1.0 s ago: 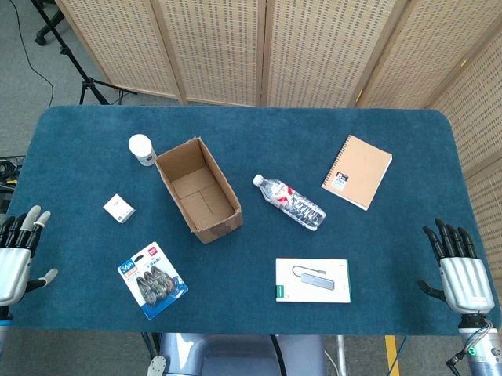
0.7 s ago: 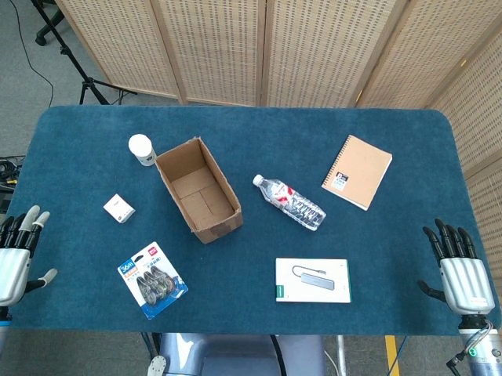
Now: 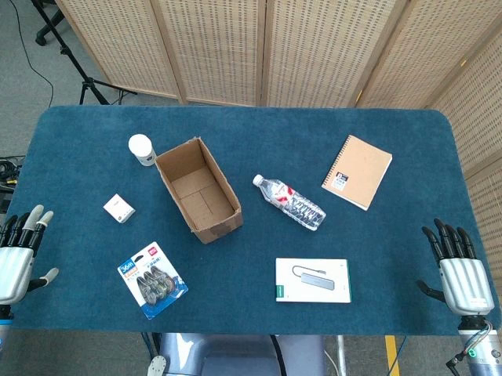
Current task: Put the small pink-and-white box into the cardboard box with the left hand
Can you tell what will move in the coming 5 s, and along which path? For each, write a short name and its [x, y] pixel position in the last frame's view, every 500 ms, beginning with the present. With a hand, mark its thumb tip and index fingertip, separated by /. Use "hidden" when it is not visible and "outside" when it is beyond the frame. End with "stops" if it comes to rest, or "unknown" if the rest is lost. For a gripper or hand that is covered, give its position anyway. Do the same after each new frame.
small pink-and-white box: [119, 208] [119, 208] [119, 208] [119, 208] [119, 208] [119, 208] [119, 208] [120, 208] [122, 205] [120, 205] [112, 199]
left hand: [57, 270]/[52, 212] [65, 266]/[64, 211] [67, 251]/[74, 205] [77, 231]/[87, 200] [89, 221]/[100, 193] [100, 221]/[111, 194] [107, 221]/[118, 195] [110, 221]/[121, 196] [113, 215]/[122, 192] [112, 213]/[120, 193] [104, 207]/[114, 186]

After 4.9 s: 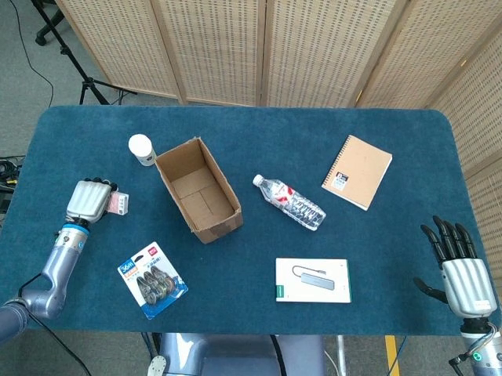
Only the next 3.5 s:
small pink-and-white box: [115, 202] [104, 186] [140, 167] [179, 166] [201, 172] [220, 218] [215, 221] [214, 221]
left hand: [107, 210]/[116, 190] [96, 195]/[104, 170] [132, 179]/[136, 151] [172, 178]/[179, 151] [193, 183]/[202, 157] [195, 179]/[202, 145] [158, 180]/[166, 144] [92, 225]/[92, 178]

